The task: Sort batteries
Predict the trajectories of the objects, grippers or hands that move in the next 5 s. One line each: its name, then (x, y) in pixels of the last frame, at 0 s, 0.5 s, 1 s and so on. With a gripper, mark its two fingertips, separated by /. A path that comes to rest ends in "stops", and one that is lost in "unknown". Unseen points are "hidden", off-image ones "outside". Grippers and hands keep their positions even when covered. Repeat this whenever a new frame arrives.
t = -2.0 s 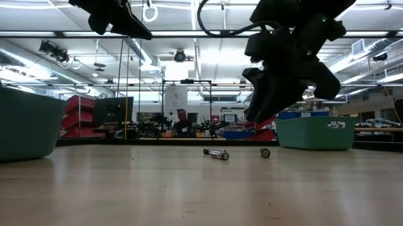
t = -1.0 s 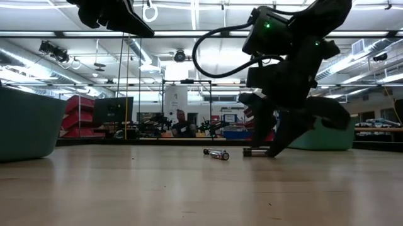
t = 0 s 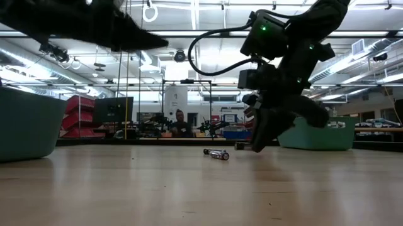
black and silver battery: (246, 146) (222, 93) (211, 77) (204, 68) (204, 68) (204, 67) (185, 64) (99, 66) (13, 68) (7, 77) (2, 83)
robot's left gripper: (168, 44)/(168, 43) (185, 65)/(186, 64) (196, 69)/(197, 67) (197, 67)/(198, 64) (208, 69)/(210, 65) (210, 63)/(211, 60) (209, 50)/(210, 49) (150, 32)/(149, 29) (33, 57)/(27, 53) (23, 72)/(17, 69) (23, 80)/(15, 77)
robot's right gripper: (255, 150)/(254, 150) (228, 98)/(227, 98) (211, 77)/(210, 77) (208, 73)/(208, 72) (209, 74)/(209, 74) (209, 75)/(209, 74) (206, 70)/(206, 68) (232, 85)/(231, 83) (223, 83)/(222, 83) (221, 81)/(220, 81) (219, 79)/(219, 78)

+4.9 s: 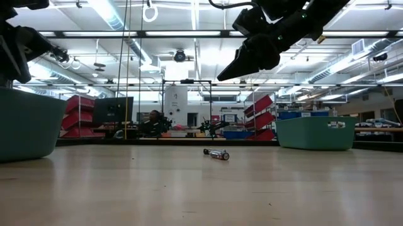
slim dark battery: (215, 152) (215, 152) (215, 152) (215, 152) (215, 152) (215, 152) (215, 152) (215, 152) (213, 145) (207, 127) (202, 109)
robot's left gripper: (24, 81)/(15, 78) (24, 80)/(15, 77) (24, 80)/(15, 77) (28, 84)/(14, 78) (56, 43)/(42, 30) (122, 47)/(117, 45) (145, 57)/(143, 58) (150, 76)/(148, 80) (156, 86)/(154, 90) (156, 90)/(150, 92) (177, 95)/(174, 96)
robot's right gripper: (219, 79)/(219, 79) (219, 79)/(219, 79) (219, 79)/(219, 79) (220, 79)/(219, 79) (219, 79)/(219, 79) (221, 81)/(221, 82) (217, 101)/(218, 101) (213, 137)/(215, 135) (218, 155)/(220, 153) (224, 163)/(224, 162) (216, 126)/(216, 126)

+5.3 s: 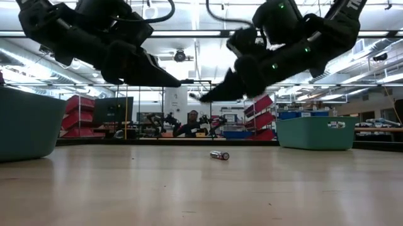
slim dark battery: (198, 99) (192, 78) (193, 76) (193, 76) (193, 77) (159, 18) (32, 55) (8, 84) hidden hidden hidden
robot's left gripper: (181, 84)/(179, 85) (184, 75)/(182, 75) (186, 68)/(185, 67) (193, 71)/(193, 69) (193, 70)/(193, 70) (158, 12)/(158, 11) (29, 59)/(28, 58) (10, 85)/(5, 83) (29, 82)/(16, 77) (127, 31)/(123, 32) (162, 65)/(157, 66)
robot's right gripper: (201, 100)/(201, 100) (194, 79)/(194, 79) (192, 75)/(193, 75) (192, 75)/(193, 75) (193, 76)/(193, 76) (210, 50)/(213, 50) (212, 52)/(215, 54) (210, 61)/(214, 62) (211, 60)/(214, 62) (238, 53)/(240, 54) (307, 77)/(309, 80)

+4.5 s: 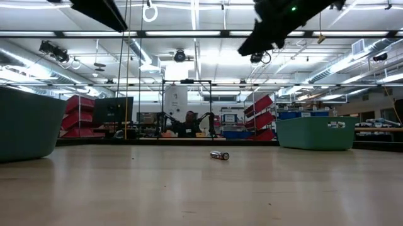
robot's left gripper: (127, 31)/(123, 32) (162, 65)/(157, 66) (171, 63)/(169, 65) (168, 66)/(167, 69) (165, 69)/(165, 73) (157, 70)/(158, 74) (173, 48)/(176, 51) (174, 44)/(177, 47) (174, 38)/(177, 41) (172, 25)/(176, 28) (172, 22)/(176, 26)
robot's right gripper: (238, 53)/(240, 54) (307, 77)/(309, 80) (381, 101)/(385, 100) outside outside outside (314, 132)/(314, 132) outside outside (395, 143)/(395, 143) outside

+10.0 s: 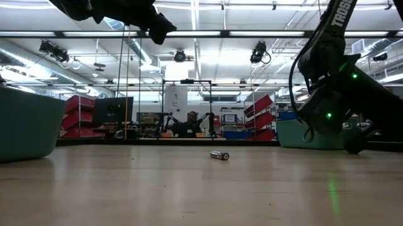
silver battery: hidden hidden hidden hidden hidden hidden (364, 151) (351, 151) (338, 151) (332, 151) (330, 151)
robot's left gripper: (172, 25)/(176, 28) (172, 25)/(176, 28) (172, 24)/(176, 27) (172, 23)/(176, 27) (172, 23)/(176, 26) (172, 23)/(176, 27) (172, 23)/(176, 27) (171, 28)/(175, 32) (160, 17)/(163, 19) (149, 5)/(152, 5) (149, 5)/(151, 5)
robot's right gripper: outside (402, 150)/(402, 150) outside outside outside (391, 126)/(391, 126) (348, 134)/(348, 134) (324, 137)/(324, 137) (349, 125)/(350, 121) (315, 113)/(322, 113) (326, 141)/(335, 138)

